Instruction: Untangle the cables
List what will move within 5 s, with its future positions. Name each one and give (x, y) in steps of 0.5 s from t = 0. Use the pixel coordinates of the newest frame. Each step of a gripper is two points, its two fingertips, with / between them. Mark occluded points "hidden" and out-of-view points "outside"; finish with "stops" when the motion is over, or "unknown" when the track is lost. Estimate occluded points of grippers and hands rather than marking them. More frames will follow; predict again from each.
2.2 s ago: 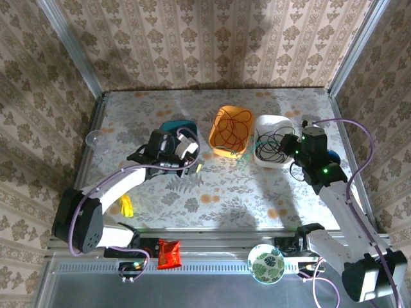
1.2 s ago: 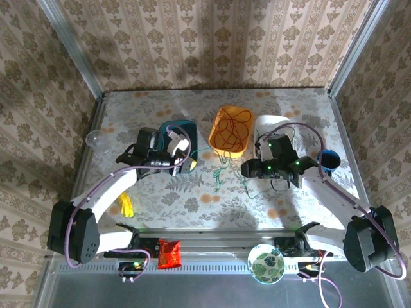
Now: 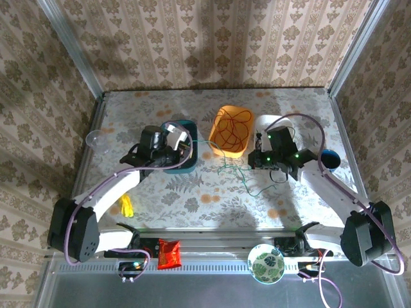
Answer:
long green cable: (211, 150) (210, 151) (214, 159) (222, 169) (222, 169) (219, 167) (184, 150) (176, 144) (176, 142) (197, 150) (201, 166)
thin green cable: (252, 187) (252, 187) (252, 191) (252, 198) (252, 198) (251, 198) (243, 197) stops
short knotted green cable: (228, 169) (228, 170) (234, 181) (242, 196) (243, 198) (242, 197) (200, 187) (194, 183) (199, 181) (207, 182) (207, 205)
robot's left gripper: (191, 149)/(191, 150) (174, 137)/(175, 137) (196, 149)/(197, 150) (199, 155)/(200, 155) (199, 154)/(199, 155) (197, 152)/(198, 152) (164, 127)/(164, 127) (149, 115)/(150, 115) (150, 114)/(151, 114) (178, 126)/(179, 127) (186, 141)/(187, 141)
robot's right gripper: (249, 160)/(250, 160) (261, 163)/(262, 163) (256, 178)/(265, 179) (242, 176)/(252, 175) (239, 194)/(247, 191) (241, 194)/(242, 194) (242, 188)/(243, 188) (250, 191)/(250, 191) (247, 176)/(247, 176) (245, 172)/(247, 171) (222, 187)/(230, 181)

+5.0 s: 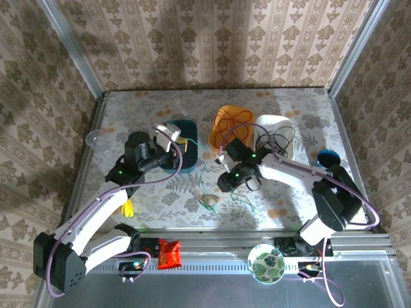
long green cable: (201, 166) (189, 175) (190, 174) (192, 173) (192, 167) (193, 162) (194, 159) (194, 157) (199, 154) (198, 155) (194, 157)
short knotted green cable: (207, 205) (207, 207) (207, 209) (207, 210) (206, 206) (207, 203) (206, 201) (206, 200) (215, 190) (226, 181) (229, 177)
robot's left gripper: (186, 141)/(187, 141) (172, 148)/(173, 148) (167, 146)/(168, 146) (171, 150)/(172, 150) (166, 144)/(166, 144) (167, 140)/(168, 140) (169, 138)/(170, 138) (171, 135)/(171, 135) (169, 135)/(170, 135) (152, 137)/(153, 137) (134, 146)/(135, 145)
robot's right gripper: (222, 187)/(230, 181) (211, 199)/(217, 190) (218, 205)/(223, 194) (212, 199)/(217, 189) (214, 200)/(219, 190) (215, 196)/(219, 188) (213, 199)/(216, 193) (216, 199)/(217, 196) (227, 190)/(228, 190) (237, 182)/(237, 182) (240, 175)/(240, 175)

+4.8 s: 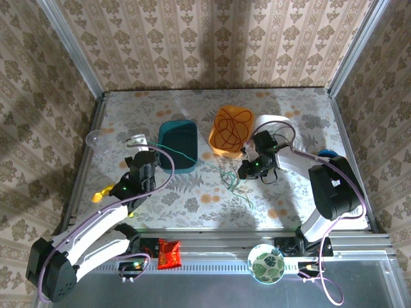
long green cable: (191, 160) (197, 153) (203, 147) (209, 140) (213, 140) (214, 139) (210, 138) (209, 139) (209, 139) (213, 136) (223, 128)
thin green cable: (238, 192) (239, 188) (240, 185) (241, 182) (239, 183) (233, 183) (221, 183) (222, 188) (222, 189) (222, 187) (225, 186)
short knotted green cable: (230, 178) (229, 176) (228, 174) (227, 173) (224, 174) (220, 174) (209, 172) (208, 179) (208, 182) (212, 176) (221, 169)
robot's left gripper: (140, 143)/(141, 143) (131, 148)/(132, 148) (151, 137)/(152, 137) (178, 121)/(179, 121) (191, 118)/(192, 118) (195, 117)/(195, 118) (194, 115)/(194, 115) (191, 116)/(192, 116) (192, 116)/(193, 116) (187, 121)/(193, 124) (202, 149)/(214, 161)
robot's right gripper: (240, 177)/(240, 177) (242, 173)/(242, 173) (241, 172)/(246, 173) (242, 167)/(250, 167) (217, 170)/(227, 165) (214, 160)/(222, 157) (213, 151)/(213, 150) (213, 152)/(220, 149) (207, 152)/(212, 149) (212, 138)/(212, 138) (223, 131)/(223, 131)

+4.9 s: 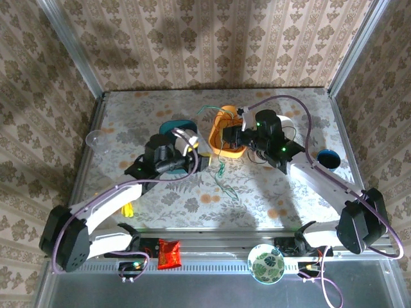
long green cable: (221, 130) (229, 122) (243, 128) (256, 133) (263, 138) (258, 134) (248, 124) (228, 126) (211, 134) (202, 138) (186, 127)
thin green cable: (225, 187) (225, 185) (224, 174) (222, 162) (235, 167) (232, 173) (215, 173) (208, 172) stops
short knotted green cable: (220, 170) (222, 166) (222, 165) (222, 164) (218, 175) (218, 185) stops
robot's left gripper: (198, 144)/(210, 155) (217, 158)/(225, 167) (224, 163)/(225, 163) (218, 166)/(218, 166) (208, 176)/(208, 176) (212, 159)/(221, 170) (217, 147)/(224, 156) (215, 145)/(216, 146) (208, 139)/(209, 140) (182, 118)/(195, 125) (129, 136)/(147, 130)
robot's right gripper: (221, 131)/(221, 131) (230, 125)/(230, 125) (241, 120)/(241, 120) (269, 130)/(269, 130) (287, 135)/(287, 135) (264, 125)/(264, 125) (250, 118)/(250, 118) (233, 121)/(233, 121) (227, 143)/(227, 143) (228, 151)/(228, 151) (203, 134)/(204, 134)

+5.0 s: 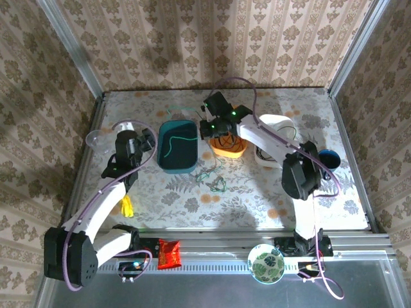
long green cable: (186, 127) (177, 135) (177, 138) hidden hidden hidden hidden hidden hidden hidden hidden
thin green cable: (209, 172) (209, 172) (209, 172) (209, 172) (209, 172) (209, 172) (209, 173) (210, 174) (195, 122) hidden hidden
robot's left gripper: (130, 135)/(147, 129) (128, 155)/(144, 146) (127, 153)/(143, 144) (137, 137)/(154, 132) (151, 138)/(167, 135) (207, 159)/(218, 169) (201, 167)/(210, 180) (207, 173)/(208, 173) (182, 139)/(182, 139) (190, 145)/(204, 154) (202, 164)/(213, 174)
robot's right gripper: (204, 134)/(204, 134) (196, 140)/(196, 140) (201, 138)/(202, 138) (194, 140)/(199, 133) (193, 131)/(201, 124) (234, 150)/(243, 148) (233, 146)/(242, 146) (234, 146)/(243, 146) (234, 147)/(243, 147) (224, 166)/(233, 164) (221, 184)/(228, 181)

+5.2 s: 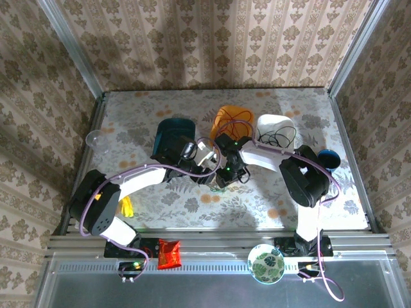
short knotted green cable: (218, 185) (221, 179) (223, 169) (224, 161) (222, 151) (219, 143) (218, 144) (217, 148) (210, 148) (184, 132) hidden
robot's left gripper: (202, 164)/(213, 175) (204, 166)/(215, 176) (216, 156)/(224, 165) (222, 158)/(223, 160) (217, 154)/(217, 155) (216, 144)/(217, 144) (218, 143)/(218, 143) (217, 143)/(217, 144) (211, 155)/(211, 155) (175, 133)/(180, 133) (138, 123)/(160, 119)
robot's right gripper: (222, 186)/(228, 183) (226, 182)/(227, 181) (230, 165)/(230, 165) (228, 152)/(229, 151) (246, 143)/(246, 143) (230, 150)/(237, 150) (220, 151)/(222, 150) (229, 144)/(229, 144) (247, 135)/(248, 135) (242, 139)/(243, 139) (256, 135)/(270, 134)

